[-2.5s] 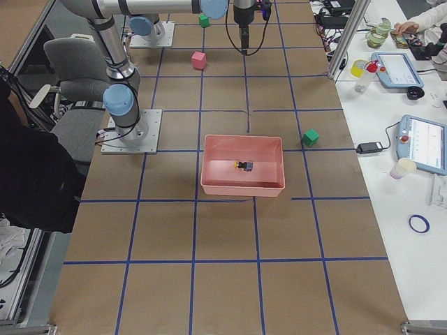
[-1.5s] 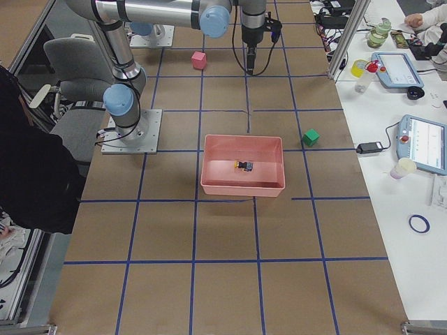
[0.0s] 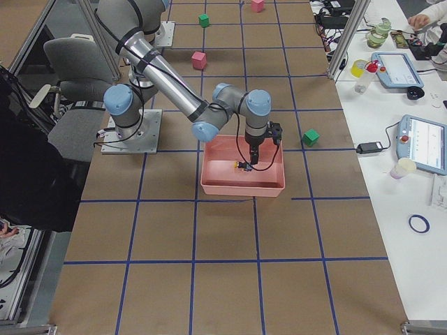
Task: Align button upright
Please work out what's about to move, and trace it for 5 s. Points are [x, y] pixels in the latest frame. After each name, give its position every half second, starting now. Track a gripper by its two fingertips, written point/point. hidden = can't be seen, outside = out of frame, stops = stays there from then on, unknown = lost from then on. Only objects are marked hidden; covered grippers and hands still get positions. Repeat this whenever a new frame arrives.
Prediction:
yellow-capped push button: [244, 165] [244, 165] [244, 166] [243, 167] [243, 169] [244, 169] [246, 167] [247, 144] [246, 109] [245, 74] [240, 64]
robot's right gripper: [252, 148]/[253, 165] [252, 149]/[253, 166] [252, 154]/[253, 171] [249, 159]/[249, 175] [247, 161]/[247, 176] [245, 169]/[245, 176] [247, 168]/[248, 175] [257, 142]/[259, 150] [261, 95]/[264, 101] [253, 65]/[255, 71] [242, 58]/[243, 63]

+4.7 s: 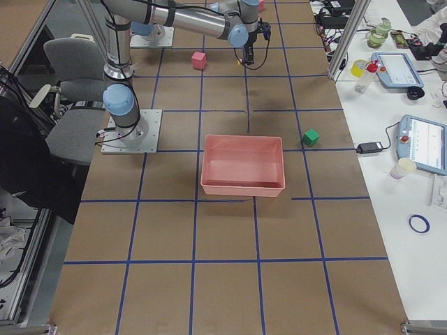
yellow-capped push button: [245, 61] [237, 65] [233, 67] [232, 69] stops
robot's left gripper: outside outside outside outside outside outside/[230, 6] [222, 23]/[224, 32] [219, 47]/[222, 56] [223, 60]/[225, 69] [226, 67]/[228, 76] [228, 68]/[229, 76]
robot's right gripper: [248, 59]/[249, 65] [239, 61]/[240, 66] [234, 68]/[235, 73] [233, 69]/[234, 74] [232, 58]/[234, 69] [234, 52]/[236, 63] [242, 29]/[243, 42] [246, 26]/[247, 41] [246, 33]/[246, 47] stops

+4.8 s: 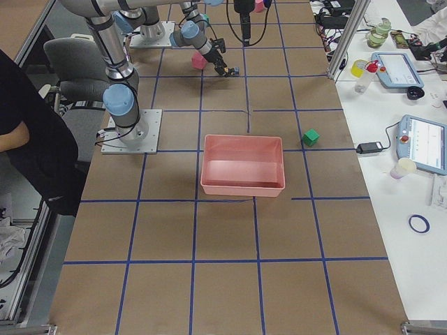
yellow-capped push button: [231, 71] [231, 71] [232, 71] [237, 67] [242, 62] [241, 59] [240, 59] [242, 63] [243, 66] [244, 70] [245, 72]
robot's left gripper: [227, 68]/[228, 77] [228, 69]/[229, 76] [227, 71]/[228, 76] [232, 69]/[232, 73] [239, 63]/[240, 66] [237, 59]/[239, 62] [235, 59]/[240, 61] [240, 63]/[247, 63] [242, 68]/[248, 68] [243, 65]/[253, 66] [247, 50]/[261, 50]

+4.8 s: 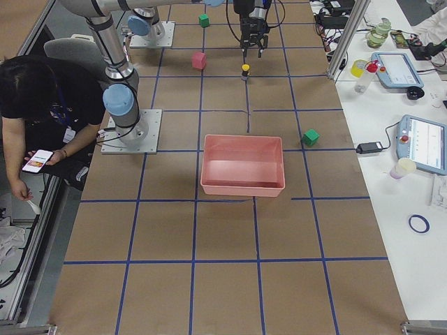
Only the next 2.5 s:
robot's left gripper: [246, 57]/[260, 58] [246, 33]/[259, 31] [236, 6]/[244, 6] outside outside outside

